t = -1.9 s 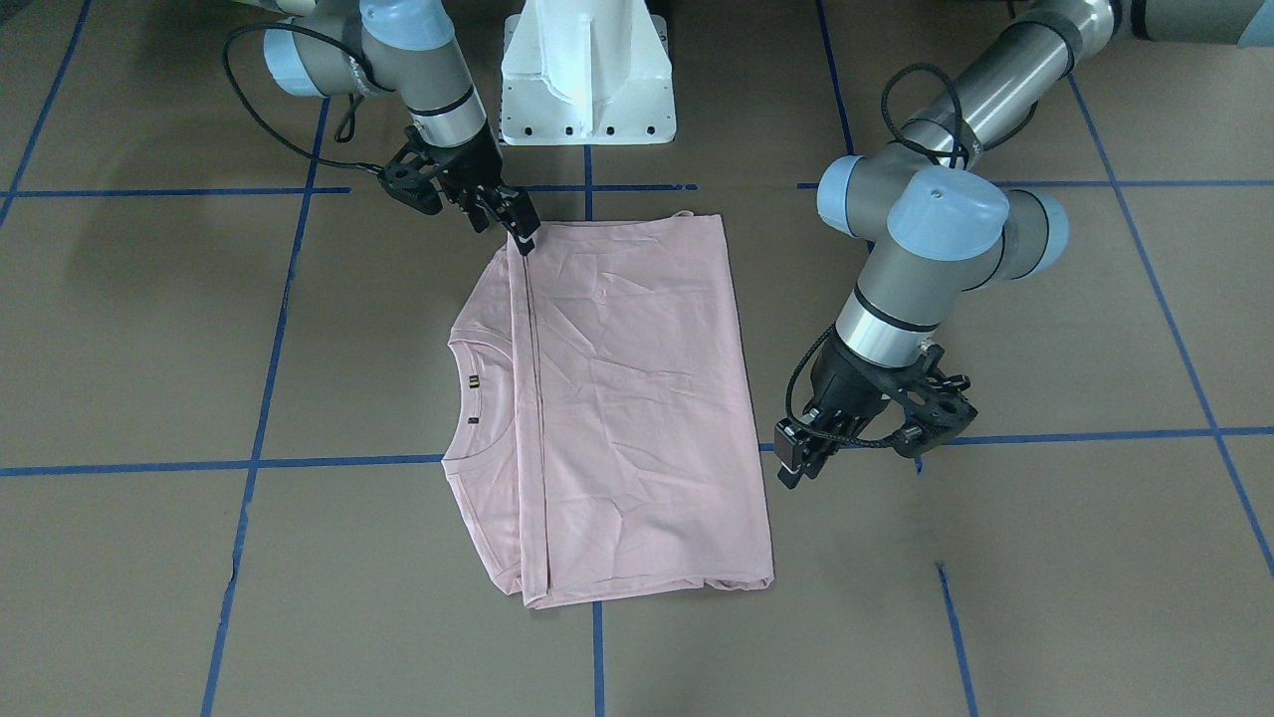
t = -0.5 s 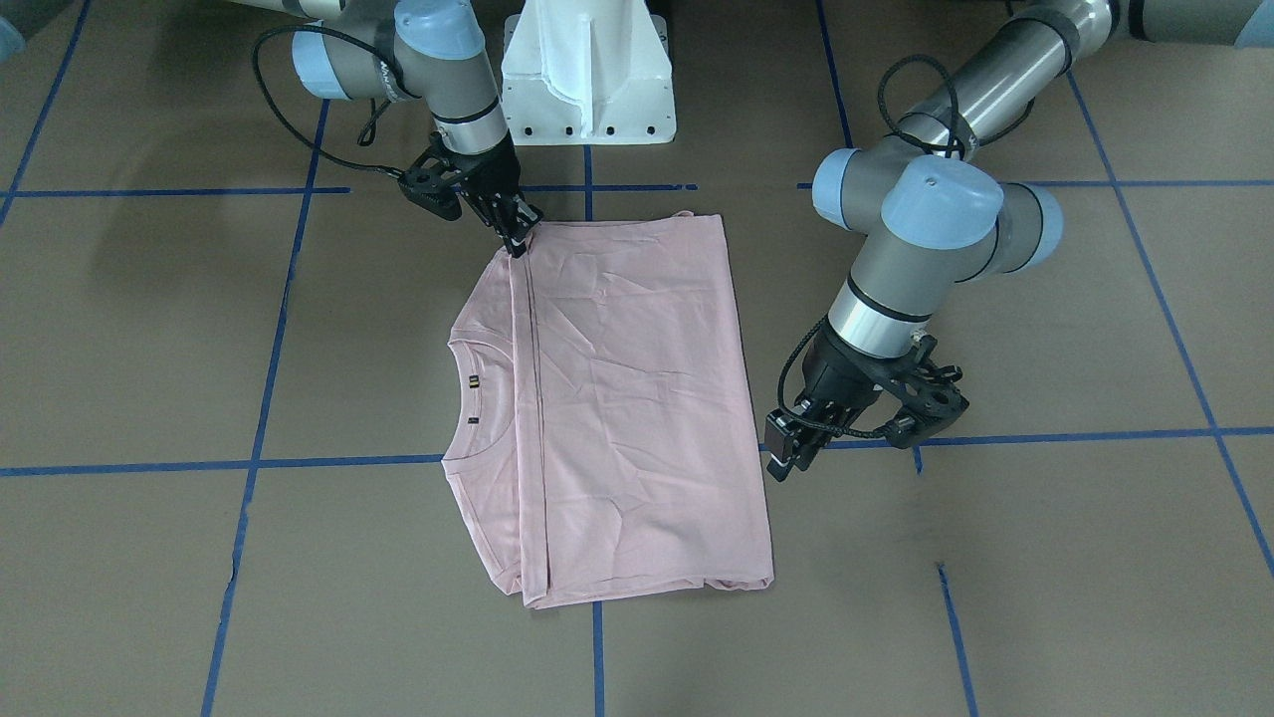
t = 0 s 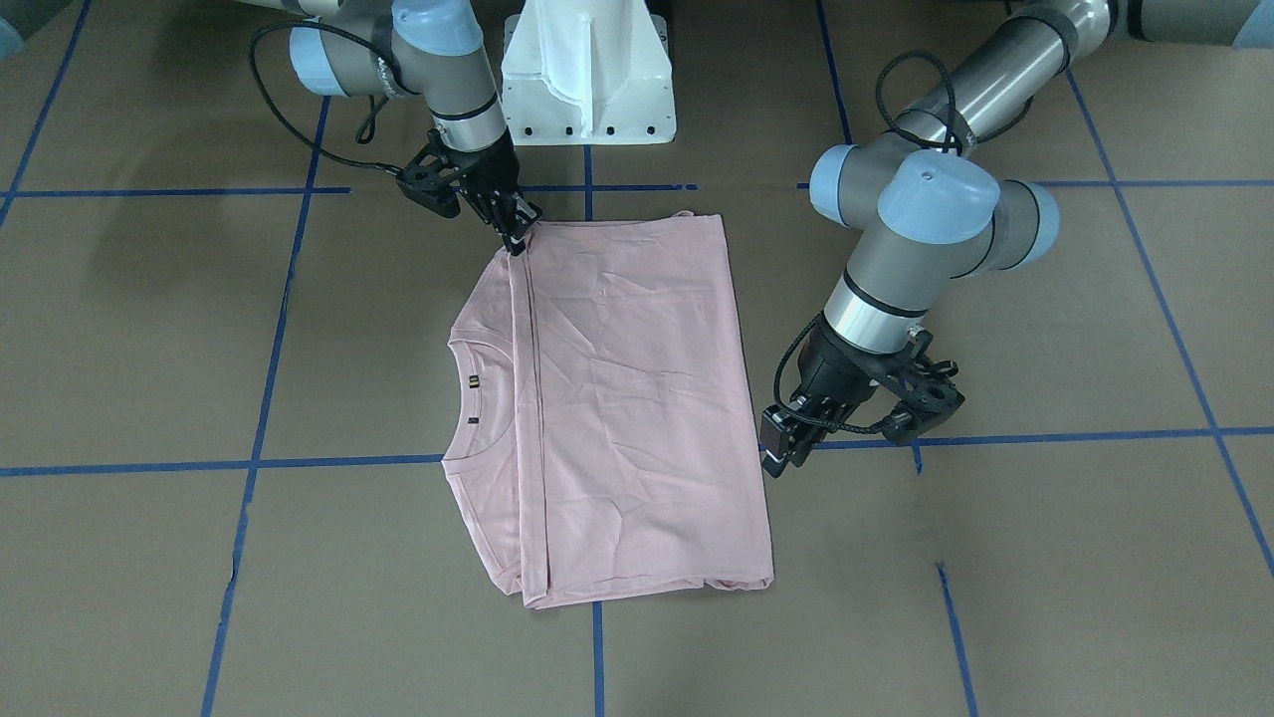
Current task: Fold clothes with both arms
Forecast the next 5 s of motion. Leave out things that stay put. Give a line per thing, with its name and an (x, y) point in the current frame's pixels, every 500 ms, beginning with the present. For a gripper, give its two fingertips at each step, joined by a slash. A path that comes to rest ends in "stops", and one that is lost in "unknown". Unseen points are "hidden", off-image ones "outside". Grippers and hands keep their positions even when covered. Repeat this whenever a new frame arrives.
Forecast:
robot's left gripper: (790, 468)/(768, 478) (789, 468)/(768, 478) (790, 468)/(768, 478) (790, 468)/(769, 478) (790, 468)/(769, 478) (794, 461)/(773, 471) (752, 337)/(733, 345) (729, 233)/(709, 242) (728, 215)/(708, 227) (724, 218)/(704, 230) (714, 227)/(703, 234)

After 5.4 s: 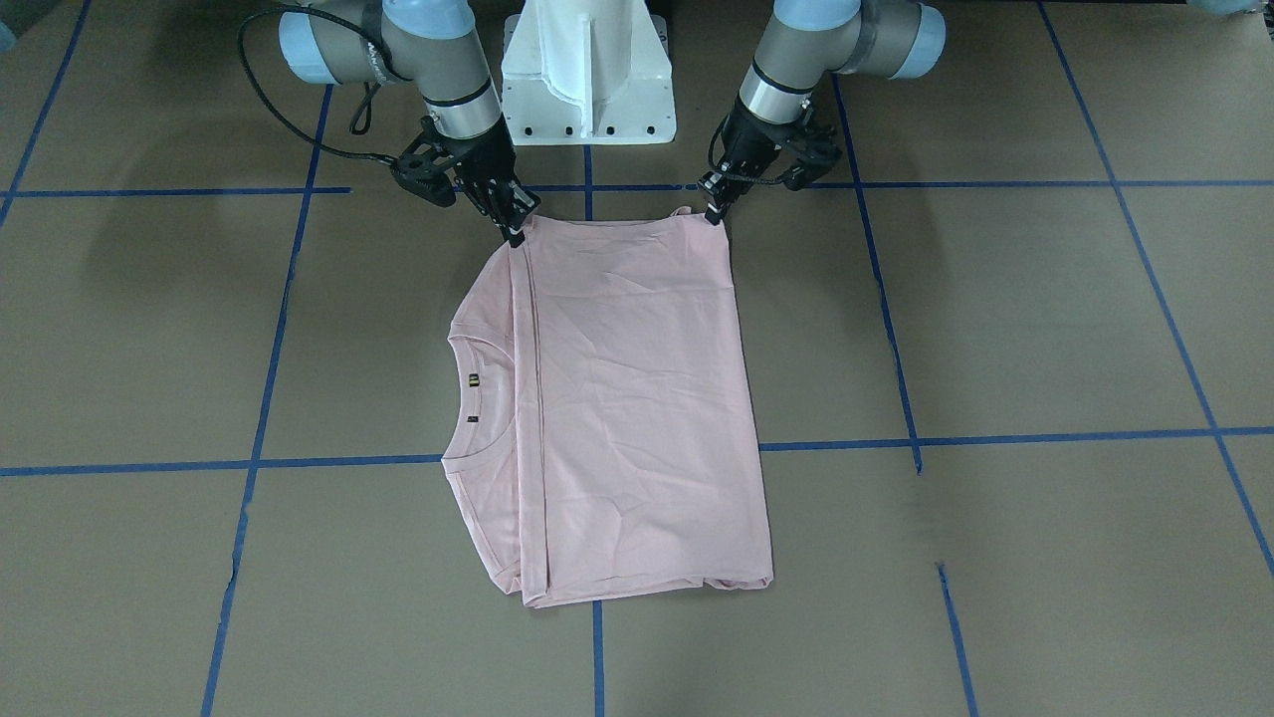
pink t-shirt: (613, 410) (606, 403) (599, 398) (602, 414) (604, 430) stops
robot's left gripper: (712, 227)/(711, 227) (701, 166)/(700, 166) (712, 288)/(711, 288) (747, 366)/(746, 366) (752, 391)/(751, 391) (777, 488)/(773, 490) (871, 534)/(821, 557) (947, 498)/(884, 507) (1230, 454)/(1150, 434) outside outside
robot's right gripper: (518, 245)/(516, 244) (501, 200)/(499, 199) (497, 283)/(494, 282) (509, 386)/(507, 384) (511, 430)/(508, 428) (521, 537)/(500, 522) (465, 622)/(400, 583) (356, 609)/(287, 579) outside outside outside

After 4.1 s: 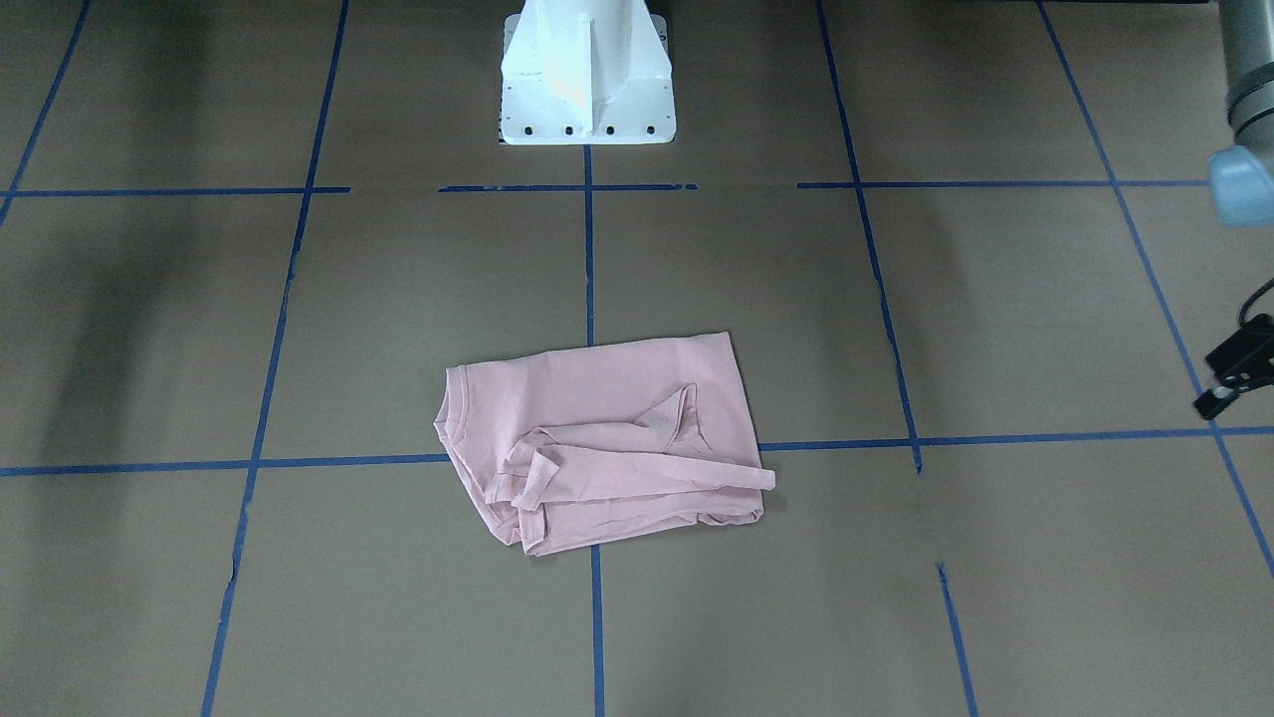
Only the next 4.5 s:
robot's left gripper: outside/(1196, 424) outside outside outside outside outside outside outside stops

